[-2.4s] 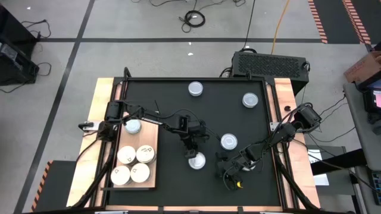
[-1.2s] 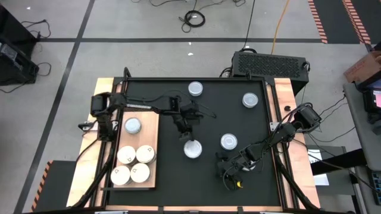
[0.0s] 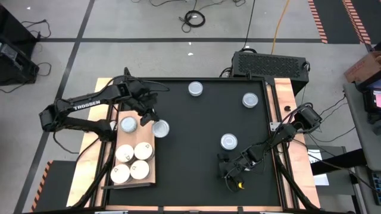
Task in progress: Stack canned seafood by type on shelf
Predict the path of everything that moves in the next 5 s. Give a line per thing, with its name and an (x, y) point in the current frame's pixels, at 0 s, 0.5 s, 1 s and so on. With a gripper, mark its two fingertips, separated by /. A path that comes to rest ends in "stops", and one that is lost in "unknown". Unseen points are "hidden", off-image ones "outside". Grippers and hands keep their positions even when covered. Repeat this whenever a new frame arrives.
silver can: (160, 129) (156, 129) (149, 125) (146, 125) (147, 124) (147, 124) (147, 124) (147, 124) (147, 124) (146, 122) (146, 121)
left gripper: (143, 125)/(158, 121) (141, 128)/(153, 121) (135, 127)/(145, 118) (135, 127)/(143, 120) (136, 126)/(143, 119) (129, 129)/(142, 118) (130, 124)/(146, 103) (136, 121)/(149, 99) (136, 121)/(149, 99) (136, 121)/(150, 100) (139, 123)/(154, 102)
right gripper: (218, 155)/(219, 177) (218, 155)/(219, 177) (218, 155)/(219, 177) (218, 155)/(219, 177) (217, 155)/(218, 177) (205, 160)/(208, 163) (177, 125)/(179, 127) (161, 130)/(163, 132) (153, 133)/(155, 135) (150, 129)/(152, 131) (164, 128)/(166, 129)

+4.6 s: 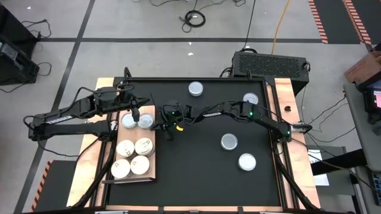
silver can: (229, 141) (229, 141) (229, 141) (229, 141) (229, 141) (224, 140) (212, 134) (206, 129) (204, 128) (198, 126) (193, 123)
left gripper: (136, 121)/(150, 100) (141, 123)/(156, 103) (149, 126)/(166, 107) (166, 133)/(183, 119) (183, 140)/(201, 130) (195, 143)/(211, 137) (198, 136)/(207, 132) (198, 129)/(204, 125) (196, 127)/(201, 123) (191, 123)/(196, 119) (186, 118)/(191, 115)
right gripper: (150, 128)/(152, 130) (170, 126)/(172, 128) (201, 118)/(204, 120) (211, 127)/(214, 132) (220, 136)/(224, 144) (222, 140)/(225, 149) (214, 135)/(217, 142) (212, 132)/(215, 138) stops

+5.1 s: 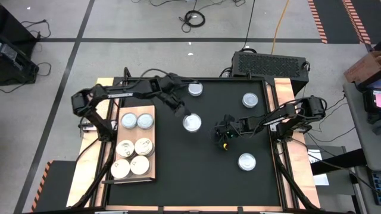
silver can: (192, 122) (170, 117) (147, 116) (133, 116) (129, 117) stops
left gripper: (185, 117)/(190, 114) (162, 111)/(166, 109) (137, 113)/(141, 110) (123, 116)/(127, 111) (119, 118)/(123, 112) (120, 119)/(123, 113) (122, 121)/(125, 113) (122, 121)/(126, 114) (122, 121)/(126, 113) (125, 115)/(133, 99) (138, 115)/(151, 95)
right gripper: (214, 132)/(216, 137) (214, 132)/(216, 137) (214, 132)/(216, 137) (214, 132)/(216, 137) (214, 132)/(216, 137) (213, 133)/(215, 138) (213, 133)/(215, 138) (213, 133)/(215, 138) (213, 133)/(215, 138) (200, 127)/(201, 130) (177, 123)/(178, 125)

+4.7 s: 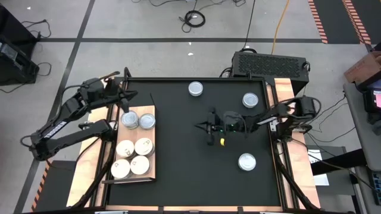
left gripper: (127, 112)/(137, 93) (145, 117)/(161, 96) (145, 117)/(162, 95) (146, 117)/(162, 96) (147, 117)/(163, 96) (147, 117)/(163, 96) (147, 118)/(163, 97) (146, 118)/(163, 97) (147, 118)/(163, 98) (159, 107)/(172, 91) (172, 97)/(182, 86)
right gripper: (194, 124)/(195, 126) (166, 122)/(167, 124) (157, 124)/(158, 126) (156, 124)/(157, 126) (155, 123)/(156, 125) (154, 123)/(155, 125) (153, 123)/(153, 125) (151, 122)/(152, 124) (166, 117)/(167, 118) (192, 111)/(193, 113) (207, 110)/(207, 112)

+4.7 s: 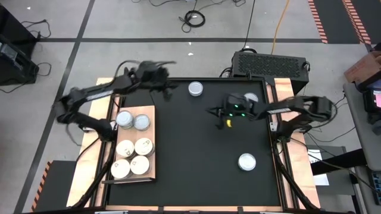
silver can: (195, 89) (195, 89) (195, 89) (196, 90) (197, 96) (197, 104) (198, 106) (196, 110) (183, 117) (163, 125) (149, 125)
left gripper: (167, 99)/(177, 86) (176, 96)/(184, 86) (185, 93)/(192, 86) (191, 92)/(196, 87) (191, 95)/(196, 90) (191, 99)/(195, 95) (192, 100)/(196, 97) (190, 103)/(194, 101) (178, 109)/(182, 108) (148, 119)/(161, 116) (131, 122)/(145, 117)
right gripper: (206, 109)/(207, 111) (207, 111)/(208, 113) (209, 113)/(209, 115) (210, 115)/(210, 117) (210, 115)/(210, 117) (210, 115)/(211, 117) (210, 115)/(210, 117) (210, 116)/(211, 118) (210, 119)/(210, 120) stops

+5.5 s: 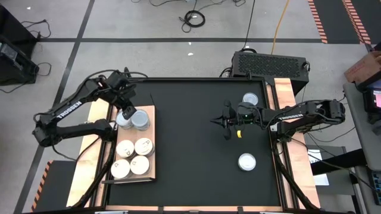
left gripper: (127, 118)/(135, 111) (129, 120)/(137, 114) (130, 119)/(138, 113) (130, 119)/(138, 112) (133, 119)/(141, 113) (136, 118)/(143, 112) (135, 119)/(143, 114) (134, 122)/(143, 117) (134, 123)/(143, 118) stops

